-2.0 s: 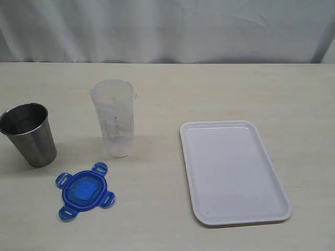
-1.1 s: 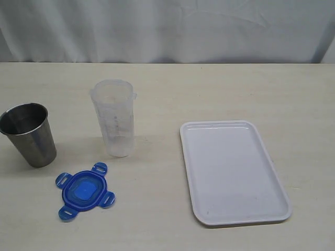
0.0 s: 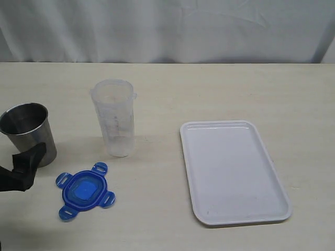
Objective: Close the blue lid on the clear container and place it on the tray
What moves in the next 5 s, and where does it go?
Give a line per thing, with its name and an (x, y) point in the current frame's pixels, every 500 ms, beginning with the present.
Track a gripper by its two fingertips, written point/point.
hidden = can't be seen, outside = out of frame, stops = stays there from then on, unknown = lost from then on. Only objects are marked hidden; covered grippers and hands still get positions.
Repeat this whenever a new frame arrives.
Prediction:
steel cup: (29, 135) (29, 135) (29, 135) (29, 135) (29, 135) (29, 135) (29, 135) (31, 134) (34, 133) (37, 133) (38, 131)
left gripper: (44, 144)/(0, 134) (49, 149)/(3, 138) (55, 143)/(12, 136) (57, 142)/(15, 134) (57, 139)/(16, 132) (59, 143)/(17, 134) (62, 136)/(19, 129) (64, 136)/(22, 128) (60, 135)/(24, 128) (63, 135)/(26, 129) (64, 134)/(27, 127)

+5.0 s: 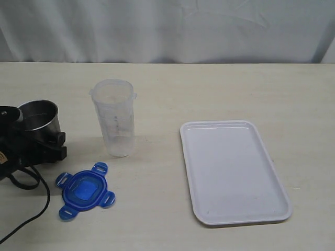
steel cup: (38, 131) (36, 110) (39, 76) (45, 53) (63, 55) (70, 54) (75, 53) (76, 53) (78, 53) stops
left gripper: (64, 134)/(27, 127) (62, 113)/(25, 107) (63, 80)/(26, 75) (68, 57)/(31, 52) (87, 62)/(50, 55) (95, 64)/(58, 56) (99, 67)/(63, 54) (100, 68)/(65, 53) (101, 69)/(68, 51) (101, 70)/(69, 51) (100, 71)/(71, 50)

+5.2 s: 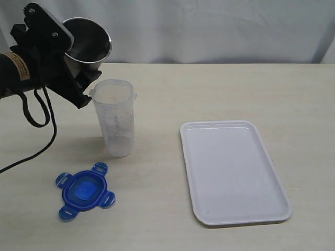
left gripper: (100, 72)/(72, 49) (100, 72)/(73, 48) (101, 72)/(74, 47) (101, 71)/(76, 46) (101, 71)/(77, 45) stops

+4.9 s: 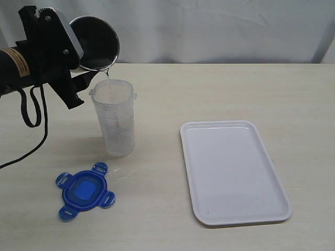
steel cup: (85, 51) (81, 48) (81, 48) (85, 58) (87, 58) (86, 58) (82, 57) (54, 49) (27, 50) (24, 60) (28, 70)
left gripper: (99, 71)/(79, 43) (96, 68)/(75, 41) (96, 68)/(75, 41) (99, 78)/(80, 51) (97, 78)/(82, 50) (97, 77)/(81, 51) (98, 75)/(75, 52) (78, 60)/(43, 47) (50, 53)/(14, 50) (44, 60)/(11, 59) (49, 70)/(18, 68)

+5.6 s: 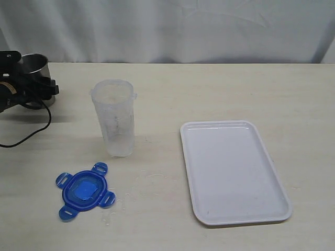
left gripper: (54, 82)/(25, 78) (54, 82)/(25, 78) (57, 76)/(19, 71) (59, 79)/(19, 73) (60, 87)/(20, 78) (59, 95)/(18, 86) (56, 103)/(13, 95) (49, 104)/(4, 100) (46, 101)/(1, 91) (55, 113)/(8, 95) (66, 150)/(24, 126)

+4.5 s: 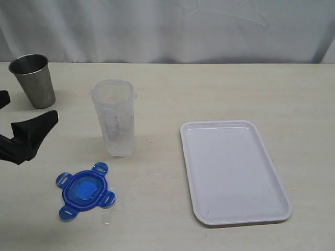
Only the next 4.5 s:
left gripper: (56, 113)/(8, 96) (67, 152)/(25, 128) (73, 177)/(37, 151) (71, 174)/(43, 153) (69, 172)/(49, 155) (61, 167)/(48, 155) (66, 148)/(55, 138) (73, 118)/(65, 106) (44, 115)/(41, 106) (55, 166)/(49, 161)
right gripper: outside outside (308, 109)/(328, 100) (301, 99)/(322, 99) (293, 89)/(315, 98) (289, 83)/(311, 97) (289, 83)/(311, 97) (288, 83)/(311, 97) stops

